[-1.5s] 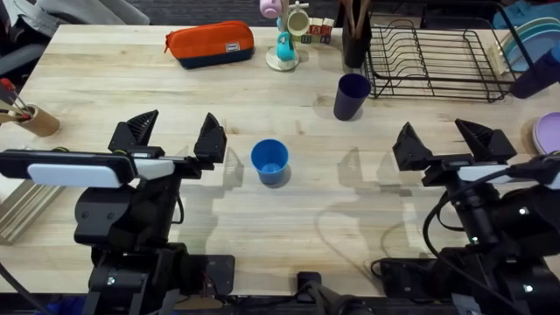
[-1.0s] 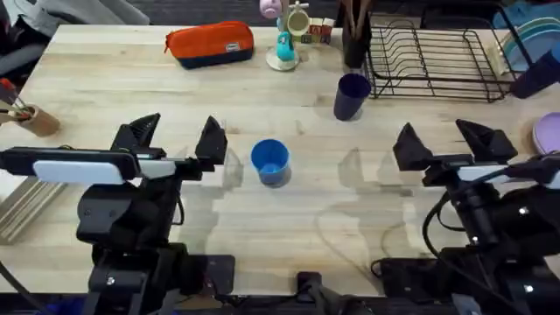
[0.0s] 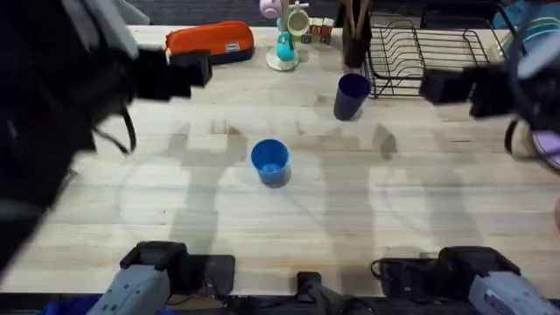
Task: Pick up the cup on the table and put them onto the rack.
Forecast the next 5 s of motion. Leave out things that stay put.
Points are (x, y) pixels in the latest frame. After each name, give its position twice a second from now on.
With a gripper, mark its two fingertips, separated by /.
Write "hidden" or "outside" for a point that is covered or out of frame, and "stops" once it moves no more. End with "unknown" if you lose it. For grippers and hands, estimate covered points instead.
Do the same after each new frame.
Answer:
dark purple cup: (352, 96) (352, 96) (352, 96) (352, 96) (352, 96) (351, 97) (352, 88) (356, 64) (368, 18) (412, 11) (403, 36)
left gripper: (140, 61)/(205, 60) (143, 54)/(205, 52) (145, 46)/(206, 45) (147, 42)/(207, 40) stops
right gripper: (423, 88)/(479, 89) (405, 76)/(456, 79) (388, 65)/(433, 69) (371, 63)/(412, 71) (356, 72)/(398, 86) (350, 80)/(390, 92) (355, 78)/(383, 88) (362, 55)/(377, 62) (375, 9)/(385, 14) (421, 3)/(431, 8) (409, 27)/(419, 32)

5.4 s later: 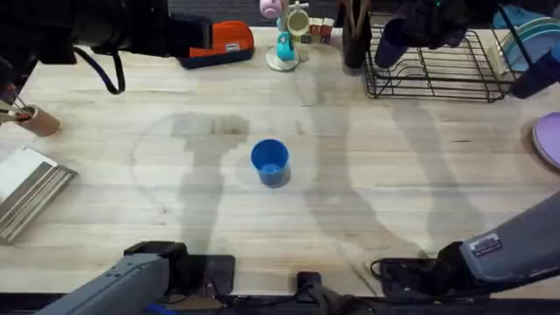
dark purple cup: (394, 43) (388, 55) stops
right gripper: (401, 35)/(409, 40) (396, 46)/(404, 52) (398, 42)/(411, 49) (400, 38)/(417, 46) (403, 33)/(423, 44) (380, 35)/(410, 43) (357, 37)/(397, 42) (330, 64)/(374, 73) (290, 123)/(331, 110) (286, 124)/(326, 114) (273, 132)/(307, 119)

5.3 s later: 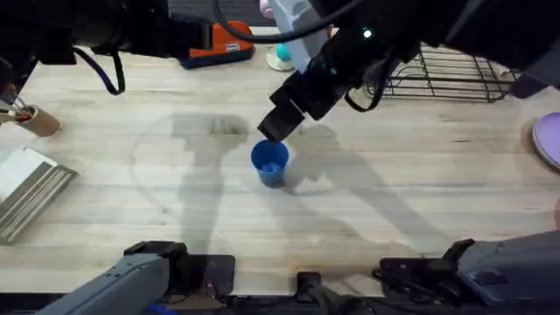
blue plastic cup: (270, 162) (270, 162) (270, 162) (270, 162) (270, 162) (270, 162) (274, 161) (274, 105) (334, 35) (393, 3) (412, 6)
left gripper: (147, 42)/(207, 40) (144, 42)/(204, 40) (142, 42)/(201, 40) (136, 42)/(196, 40) (127, 41)/(186, 40) (117, 41)/(176, 40) stops
right gripper: (265, 136)/(296, 123) (265, 144)/(291, 128) (265, 151)/(286, 133) (265, 156)/(282, 138) (265, 160)/(280, 142) (265, 163)/(277, 146) (271, 159)/(279, 145) (275, 98)/(283, 87) outside outside outside

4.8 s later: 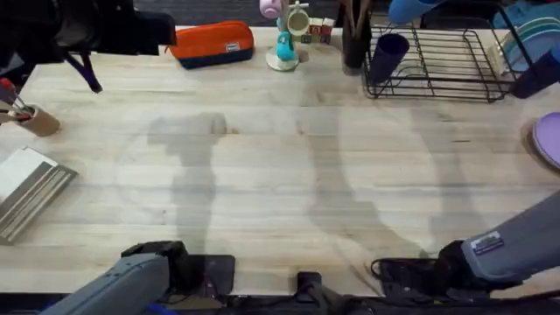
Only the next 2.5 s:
blue plastic cup: (412, 2) (413, 12) (409, 21) (403, 35) (398, 50) (396, 49)
right gripper: outside (423, 3)/(433, 8) (418, 11)/(429, 18) (408, 27)/(425, 32) (398, 43)/(422, 46) outside

